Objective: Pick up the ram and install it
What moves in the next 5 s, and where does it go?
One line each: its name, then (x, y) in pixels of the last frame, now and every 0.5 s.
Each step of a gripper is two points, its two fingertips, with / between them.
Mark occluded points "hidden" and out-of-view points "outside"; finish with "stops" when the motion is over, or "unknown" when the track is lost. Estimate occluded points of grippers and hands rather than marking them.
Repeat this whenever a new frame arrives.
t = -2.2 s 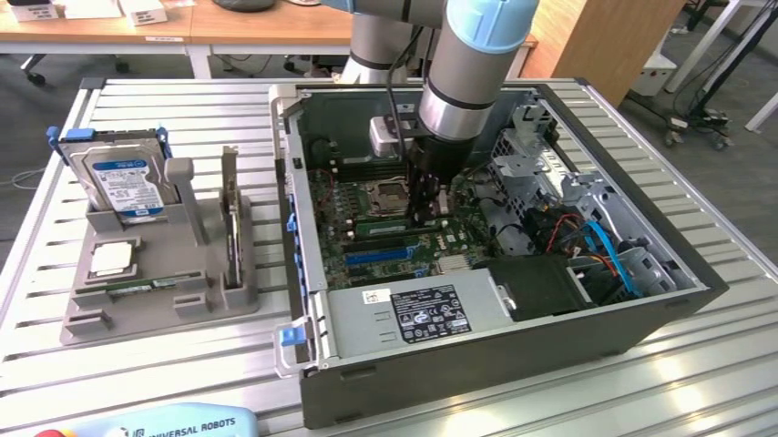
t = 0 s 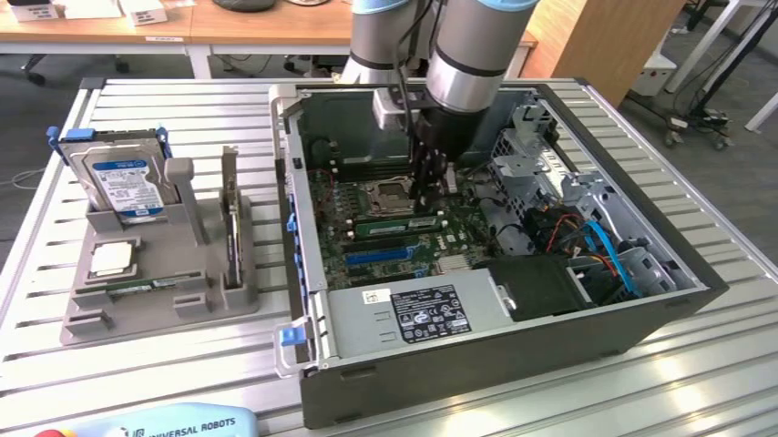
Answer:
gripper: (416, 199)/(420, 211) (418, 192)/(422, 204) (420, 184)/(424, 196) (421, 181)/(425, 192) (421, 181)/(425, 193) (420, 183)/(425, 194) (420, 183)/(425, 194) (420, 183)/(425, 194) (421, 184)/(424, 193) stops

